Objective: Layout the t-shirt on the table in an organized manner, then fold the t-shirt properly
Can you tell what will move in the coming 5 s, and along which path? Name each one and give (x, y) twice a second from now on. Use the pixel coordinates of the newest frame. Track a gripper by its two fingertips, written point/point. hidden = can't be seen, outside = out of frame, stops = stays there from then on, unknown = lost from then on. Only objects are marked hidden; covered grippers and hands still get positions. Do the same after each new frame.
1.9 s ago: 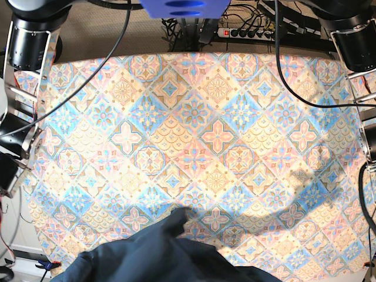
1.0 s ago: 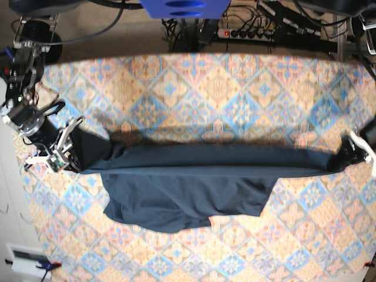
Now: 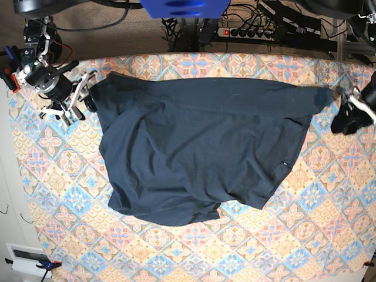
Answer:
dark blue t-shirt: (199, 142) (199, 142) (199, 142) (199, 142) (199, 142) (197, 141) (196, 140) (198, 134) (199, 132) (199, 132) (208, 143)
robot's left gripper: (341, 128)/(331, 127) (298, 178)/(291, 181) (259, 184)/(250, 187) (276, 181)/(268, 186) (265, 173)/(261, 174) (264, 165)/(264, 165) (301, 102)/(300, 102) (323, 93)/(311, 93) (319, 141)/(311, 148) (290, 149)/(279, 155) (296, 177)/(296, 177)
robot's right gripper: (94, 105)/(84, 111) (93, 143)/(83, 149) (91, 139)/(80, 145) (91, 139)/(80, 145) (91, 139)/(80, 145) (91, 138)/(81, 144) (95, 138)/(84, 143) (95, 137)/(85, 143) (99, 136)/(89, 142) stops

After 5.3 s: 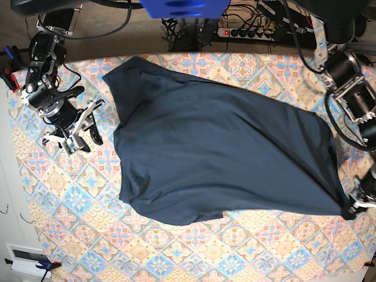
dark blue t-shirt: (216, 150) (238, 157) (238, 157) (238, 157) (230, 160) (218, 164) (205, 168) (203, 169) (204, 171) (213, 178) (221, 185)
robot's left gripper: (339, 213)/(339, 213) (366, 204)/(360, 212) (358, 160)/(346, 169) (343, 115)/(332, 123) (338, 114)/(327, 121) (338, 114)/(327, 122) (338, 115)/(327, 123) (321, 117)/(309, 123) (335, 116)/(327, 123) (323, 125)/(316, 135) (355, 227)/(354, 227)
robot's right gripper: (99, 137)/(89, 143) (101, 137)/(90, 143) (147, 114)/(139, 124) (157, 94)/(150, 104) (159, 101)/(152, 109) (165, 94)/(159, 101) (84, 141)/(84, 141) (71, 157)/(70, 157) (72, 150)/(71, 150) stops

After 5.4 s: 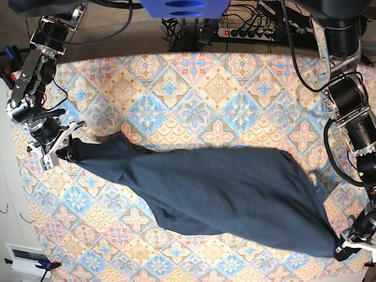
dark blue t-shirt: (228, 191) (208, 179) (208, 179) (208, 179) (206, 180) (205, 178) (207, 171) (218, 158) (216, 156) (216, 156) (218, 159)
robot's left gripper: (342, 255)/(341, 255) (317, 225)/(311, 227) (307, 145)/(300, 147) (302, 136)/(287, 142) (266, 142)/(260, 144) (308, 157)/(308, 157) (327, 128)/(326, 127) (325, 123)/(312, 117) (335, 129)/(326, 132) (295, 159)/(287, 163) (308, 176)/(308, 176)
robot's right gripper: (76, 153)/(76, 153) (77, 152)/(76, 152) (82, 152)/(82, 153) (82, 152)/(81, 152) (82, 152)/(81, 152) (81, 154)/(81, 155) (82, 154)/(81, 155) (81, 148)/(80, 149) (71, 150)/(70, 150) (72, 146)/(71, 146) (71, 147)/(71, 147)

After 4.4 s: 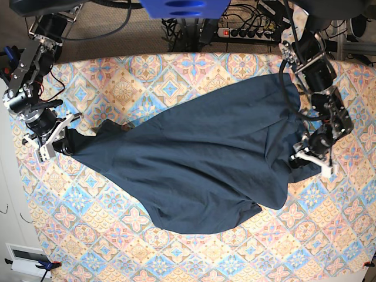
dark blue t-shirt: (216, 156) (216, 156) (224, 170) (220, 172) (213, 170) (208, 169) (208, 168) (209, 168) (210, 166) (212, 163) (213, 162)
robot's left gripper: (302, 156)/(294, 160) (298, 162)/(297, 163) (335, 217)/(335, 217) (337, 191)/(325, 200) (312, 122)/(301, 125) (296, 119)/(288, 122) (285, 128)/(285, 128) (324, 113)/(324, 113) (327, 114)/(324, 115) (314, 98)/(311, 98) (273, 75)/(270, 75)
robot's right gripper: (72, 146)/(71, 146) (71, 147)/(71, 147) (72, 146)/(72, 146) (73, 145)/(72, 146) (74, 143)/(73, 143) (73, 142)/(73, 142) (72, 144)/(71, 144) (71, 146)/(71, 146) (69, 146)/(69, 147) (62, 146)/(62, 146) (62, 145)/(62, 145)

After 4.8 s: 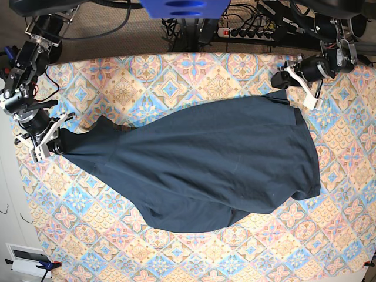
dark blue t-shirt: (213, 162) (213, 162) (213, 162) (214, 160) (215, 156) (216, 155) (216, 155) (216, 155) (216, 155) (216, 156) (209, 166)
robot's left gripper: (278, 80)/(275, 80) (277, 86)/(273, 86) (287, 104)/(277, 106) (261, 88)/(256, 86) (268, 65)/(264, 62) (283, 58)/(278, 56) (291, 60)/(278, 61) (275, 62)/(263, 63) (270, 64)/(257, 67) (259, 65)/(258, 65) (316, 93)/(316, 93)
robot's right gripper: (62, 146)/(62, 146) (63, 146)/(62, 146) (68, 146)/(67, 146) stops

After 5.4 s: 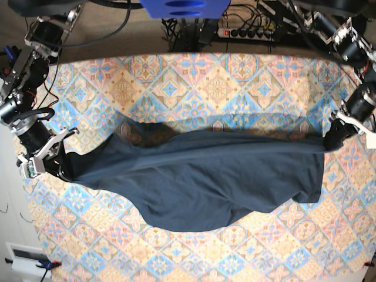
dark blue t-shirt: (203, 175) (225, 197) (238, 202) (233, 200) (227, 197) (228, 197) (227, 199) (220, 213) (216, 230) (209, 250) (191, 251)
robot's left gripper: (324, 141)/(324, 141) (329, 222)/(328, 222) (303, 279)/(303, 279) (303, 233)/(303, 234) (308, 219)/(308, 220) (308, 220)/(308, 220) (309, 220)/(308, 220) (308, 220)/(308, 220) (319, 261)/(319, 261) outside (314, 240)/(314, 240)
robot's right gripper: (72, 170)/(72, 170) (56, 244)/(56, 244) (66, 270)/(66, 270) (133, 193)/(128, 202) (153, 203)/(141, 213) (161, 192)/(149, 200) (167, 187)/(156, 194) (169, 185)/(169, 185) (103, 276)/(102, 276) outside (74, 245)/(73, 246)

